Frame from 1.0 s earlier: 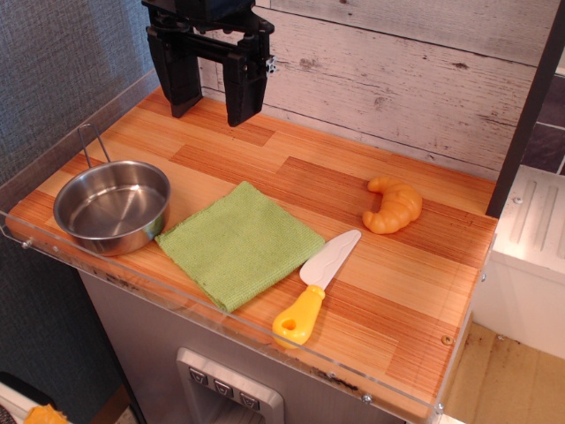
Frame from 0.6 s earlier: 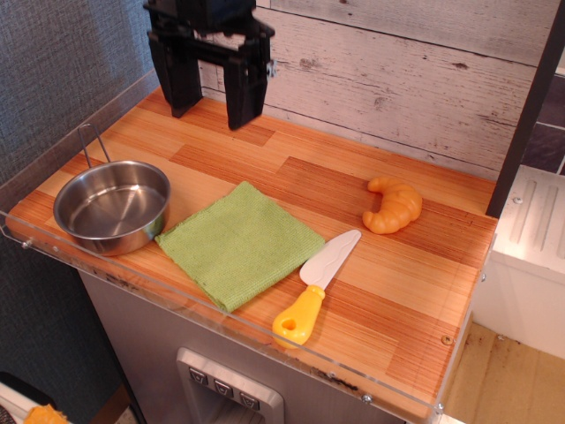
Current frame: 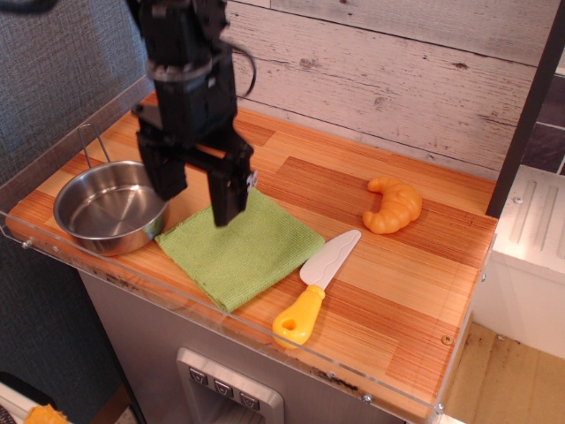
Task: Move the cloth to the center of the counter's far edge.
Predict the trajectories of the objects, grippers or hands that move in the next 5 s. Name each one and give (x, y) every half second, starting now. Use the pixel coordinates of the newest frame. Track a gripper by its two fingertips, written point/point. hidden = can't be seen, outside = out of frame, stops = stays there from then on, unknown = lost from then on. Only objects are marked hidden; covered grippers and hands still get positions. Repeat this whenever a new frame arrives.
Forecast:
green cloth: (239, 245) (239, 245) (239, 245) (243, 240) (264, 209) (288, 174) (299, 165) (306, 162) (311, 162) stops
black robot gripper: (169, 197)/(224, 224) (190, 222)/(244, 251) (205, 241)/(257, 270) (215, 242)/(266, 269) (236, 214)/(288, 233) (263, 182)/(317, 194) (275, 171)/(329, 181) (284, 158)/(339, 167) (298, 108)/(359, 117) (242, 92)/(309, 100) (192, 105)/(259, 117)

